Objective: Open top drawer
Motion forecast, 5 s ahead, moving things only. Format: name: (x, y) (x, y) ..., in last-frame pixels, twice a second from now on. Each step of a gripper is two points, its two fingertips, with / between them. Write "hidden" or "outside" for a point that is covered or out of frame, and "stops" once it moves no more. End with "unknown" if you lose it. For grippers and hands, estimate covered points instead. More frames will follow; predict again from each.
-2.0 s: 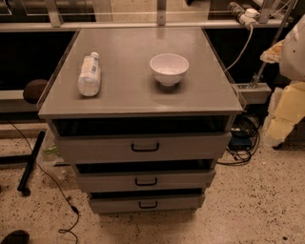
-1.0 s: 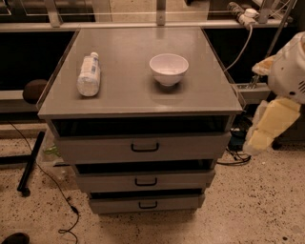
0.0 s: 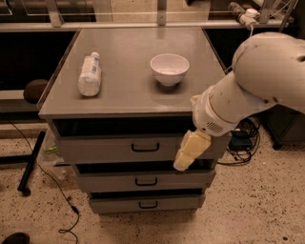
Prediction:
gray drawer with black handle: (143, 142) (143, 142) (143, 142) (143, 142) (143, 142) (143, 142) (143, 142) (143, 142) (143, 143) (143, 145) (143, 148)
gripper with yellow padded fingers: (178, 168)/(191, 100) (177, 173)/(187, 105) (175, 178)/(183, 111) (170, 183)/(175, 116) (157, 186)/(162, 122) (151, 179)/(154, 120) (150, 178)/(151, 122) (152, 183)/(152, 128) (151, 178)/(152, 132) (151, 170)/(152, 136) (153, 165)/(152, 142)

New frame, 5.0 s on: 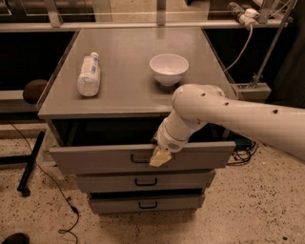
gray drawer with black handle: (143, 148) (143, 150) (143, 152) (143, 152) (143, 152) (143, 152) (143, 154) (143, 162) (143, 167) stops
gripper with yellow padded fingers: (153, 165)/(152, 142) (154, 163)/(153, 146) (155, 162)/(153, 151) (159, 179)/(156, 136) (162, 189)/(158, 137) (164, 196)/(159, 145) (167, 193)/(162, 153) (169, 188)/(165, 171) (170, 195)/(166, 183) (170, 195)/(166, 183) (176, 210)/(169, 177)

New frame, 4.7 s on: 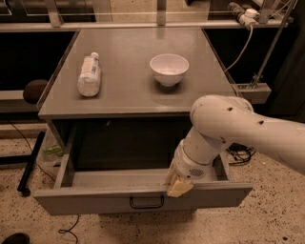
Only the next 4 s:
gray drawer with black handle: (143, 167) (143, 166) (143, 166) (143, 167) (143, 170) (143, 174) (143, 178) stops
gripper with yellow padded fingers: (170, 195)/(166, 183) (179, 217)/(170, 174) (187, 239)/(174, 165) (184, 231)/(176, 176) (183, 226)/(177, 186) (183, 222)/(178, 194) (183, 218)/(179, 203) stops

